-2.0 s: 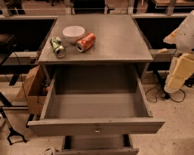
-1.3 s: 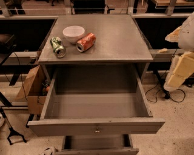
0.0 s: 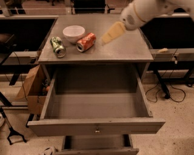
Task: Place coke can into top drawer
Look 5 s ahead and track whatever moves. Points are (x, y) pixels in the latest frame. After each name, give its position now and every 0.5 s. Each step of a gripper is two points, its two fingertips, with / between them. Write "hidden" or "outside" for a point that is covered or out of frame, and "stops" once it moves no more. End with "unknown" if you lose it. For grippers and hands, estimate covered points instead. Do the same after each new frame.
robot gripper with yellow fingers: (100, 42)/(106, 41) (88, 35)/(94, 35) (85, 38)/(92, 37) (83, 41)/(89, 40) (82, 43)/(87, 40) (81, 45)/(86, 41) (78, 44)/(83, 41) (76, 44)/(81, 40) (74, 45)/(80, 41) (73, 46)/(79, 42) (77, 45)/(82, 42)

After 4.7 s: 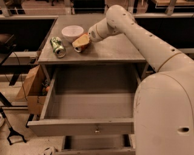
red coke can: (82, 43) (88, 40) (94, 37) (102, 35) (110, 45) (120, 66) (130, 95) (129, 99) (126, 93) (123, 91) (124, 91)
robot gripper with yellow fingers: (73, 46)/(79, 43) (78, 44)/(84, 41) (85, 42)/(90, 39) (92, 41)/(97, 38) (103, 52)/(107, 48) (115, 73)/(117, 68) (125, 103)/(127, 96) (122, 106)/(124, 100) (118, 99)/(121, 94) (115, 96)/(118, 91) (113, 95)/(118, 91)

